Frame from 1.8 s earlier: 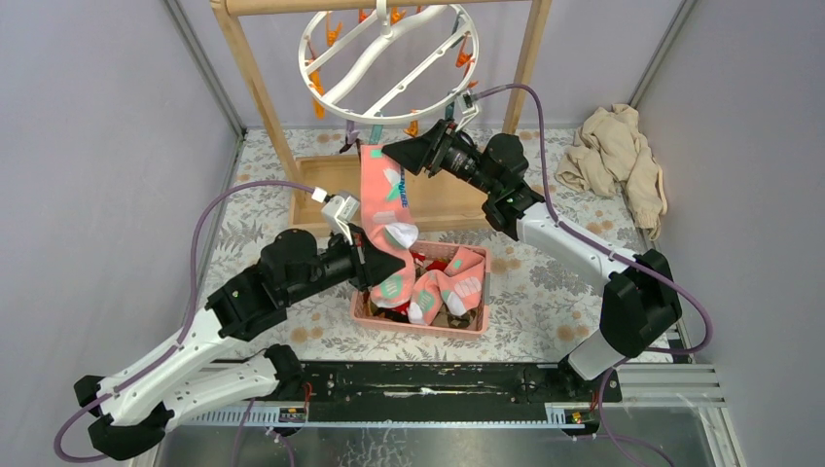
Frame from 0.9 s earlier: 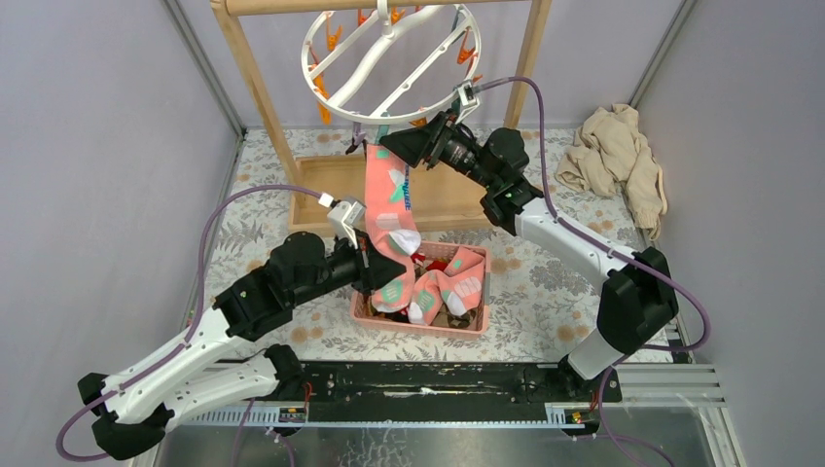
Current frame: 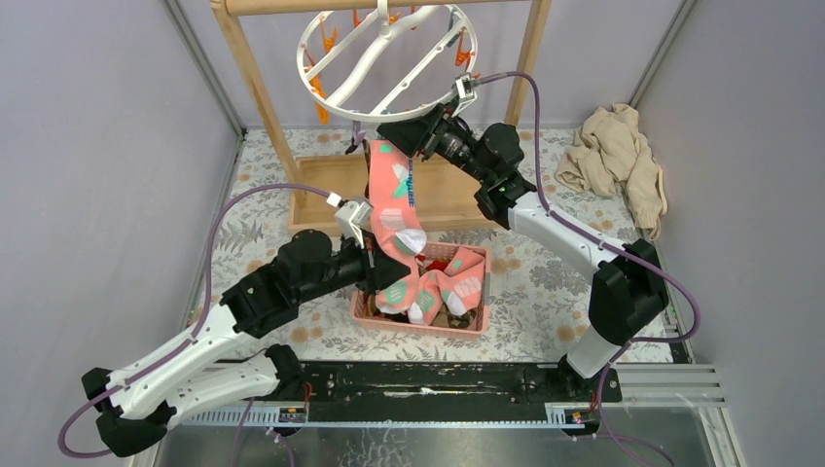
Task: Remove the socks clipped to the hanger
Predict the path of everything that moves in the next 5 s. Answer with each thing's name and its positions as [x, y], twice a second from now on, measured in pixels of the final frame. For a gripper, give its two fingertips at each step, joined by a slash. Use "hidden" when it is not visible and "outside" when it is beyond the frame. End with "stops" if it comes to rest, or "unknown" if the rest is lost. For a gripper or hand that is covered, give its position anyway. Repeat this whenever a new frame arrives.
pink patterned sock: [394, 224] [399, 251] [405, 267] [409, 279] [412, 288] stops
brown argyle sock: [371, 188] [371, 188] [373, 188] [391, 188] [406, 185] [404, 184] [399, 189] [401, 186] [395, 189] [392, 192] [390, 194]
robot's left gripper: [411, 270]/[411, 270] [412, 271]/[412, 271] [419, 272]/[419, 272] [425, 289]/[429, 291] [415, 283]/[443, 290] [395, 253]/[425, 261] [361, 258]/[392, 261] [352, 262]/[384, 263] [357, 262]/[390, 264] stops
robot's right gripper: [379, 127]/[385, 125] [380, 124]/[382, 123] [393, 169]/[407, 166] [436, 218]/[456, 212] [444, 251]/[465, 245] [434, 273]/[457, 263] [404, 279]/[427, 266] [409, 280]/[432, 268] [423, 277]/[449, 262] [432, 299]/[457, 285] [426, 276]/[458, 258]

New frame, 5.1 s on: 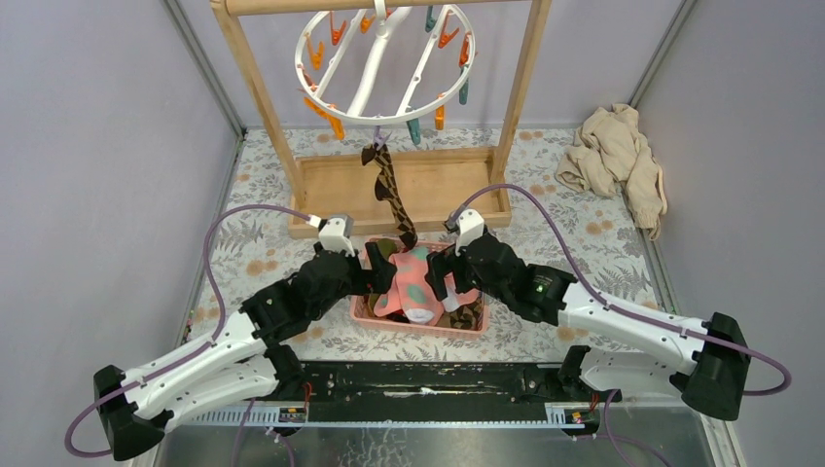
robot's left gripper: [362, 265]/[395, 266] [372, 268]/[405, 271] [393, 261]/[426, 263] [405, 255]/[437, 260] [398, 273]/[429, 278] [386, 255]/[417, 260] [371, 255]/[403, 259] [369, 253]/[400, 256] [370, 255]/[401, 257] stops
robot's right gripper: [427, 276]/[459, 257] [442, 273]/[477, 256] [444, 264]/[482, 250] [449, 269]/[487, 254] [463, 278]/[498, 265] [456, 276]/[490, 261] [415, 244]/[444, 231] [396, 233]/[420, 218] [396, 238]/[416, 225] [402, 233]/[405, 231] [410, 223]/[411, 223]

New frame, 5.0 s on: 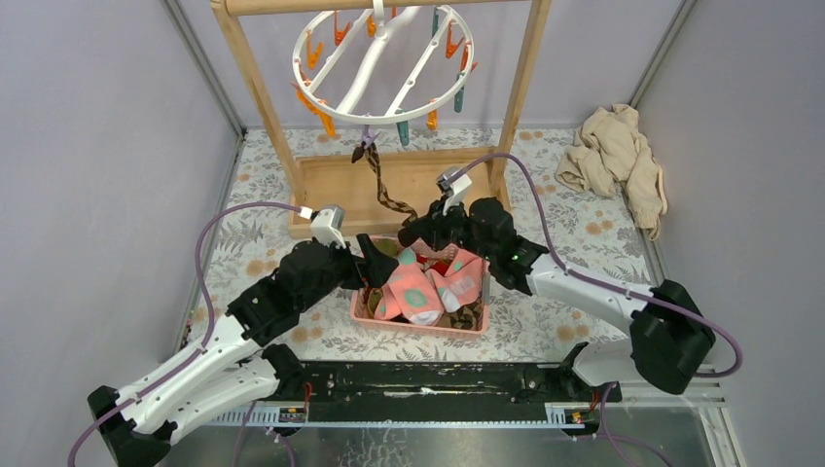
brown argyle sock: [387, 195] [396, 202] [403, 205] [410, 208] [416, 209] [419, 209] [420, 210] [419, 211] [420, 213] [429, 226] [442, 244]
robot's left gripper: [367, 260]/[397, 261] [368, 260]/[398, 261] [368, 260]/[398, 261] [368, 261]/[398, 261] [371, 244]/[403, 247] [376, 195]/[412, 203] [379, 155]/[417, 166] [379, 136]/[407, 145] [389, 127]/[410, 137] [393, 122]/[410, 132] [400, 122]/[407, 126]
robot's right gripper: [410, 223]/[411, 223] [429, 231]/[429, 230] [441, 239]/[441, 239] [442, 241]/[442, 240] [442, 241]/[443, 240] [444, 243]/[445, 243] [443, 244]/[443, 244] [441, 245]/[441, 245] [439, 247]/[439, 247] stops

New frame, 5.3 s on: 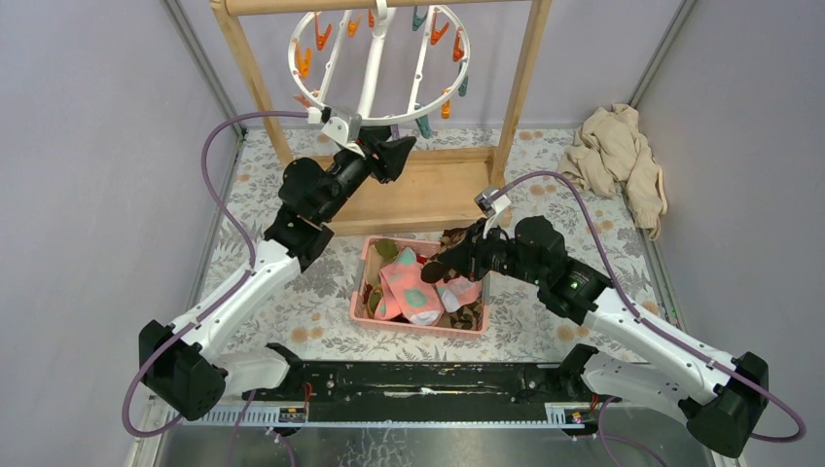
brown argyle sock: [449, 254] [446, 268] [441, 282] [434, 276] [429, 267] [427, 268] [426, 261] stops
robot's left gripper: [393, 123]/[411, 132] [373, 149]/[399, 161] [367, 201]/[392, 208] [360, 216]/[385, 221] [361, 223]/[387, 226] [374, 241]/[406, 243] [386, 268]/[415, 271] [376, 266]/[407, 267] [365, 244]/[398, 244] [318, 238]/[350, 226] [309, 229]/[339, 215]
robot's right gripper: [439, 256]/[440, 255] [441, 263]/[441, 263] [438, 285]/[439, 284] [417, 280]/[417, 280] [407, 269]/[428, 259] [444, 289]/[468, 281] [444, 281]/[469, 274] [438, 272]/[464, 263] [444, 258]/[473, 248] [447, 261]/[477, 250] [454, 258]/[485, 248]

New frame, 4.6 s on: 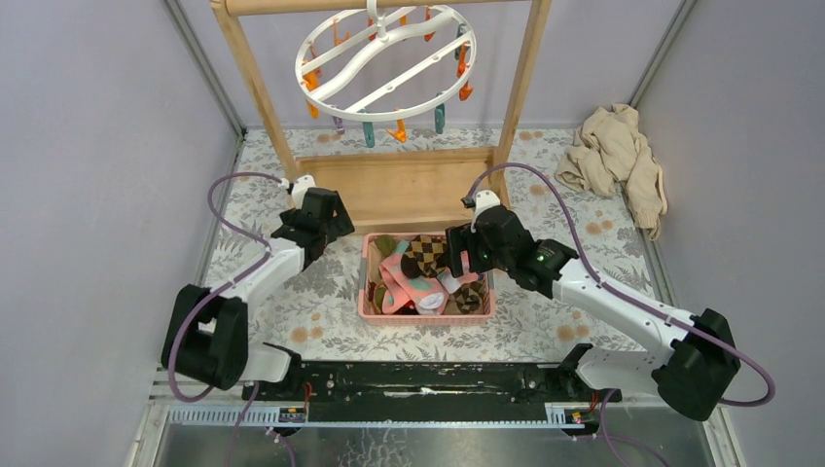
robot's left gripper: [311, 234]/[341, 220] [310, 227]/[339, 214] [311, 220]/[340, 208] [322, 205]/[353, 193] [334, 191]/[365, 185] [302, 148]/[338, 142] [306, 213]/[339, 209] [293, 230]/[325, 225] [294, 218]/[326, 215] stops
robot's right gripper: [447, 260]/[478, 250] [455, 260]/[486, 249] [457, 262]/[489, 252] [455, 261]/[489, 249] [448, 225]/[484, 211] [505, 147]/[547, 146] [531, 202]/[568, 209] [545, 230]/[580, 241] [552, 234]/[587, 247] stops

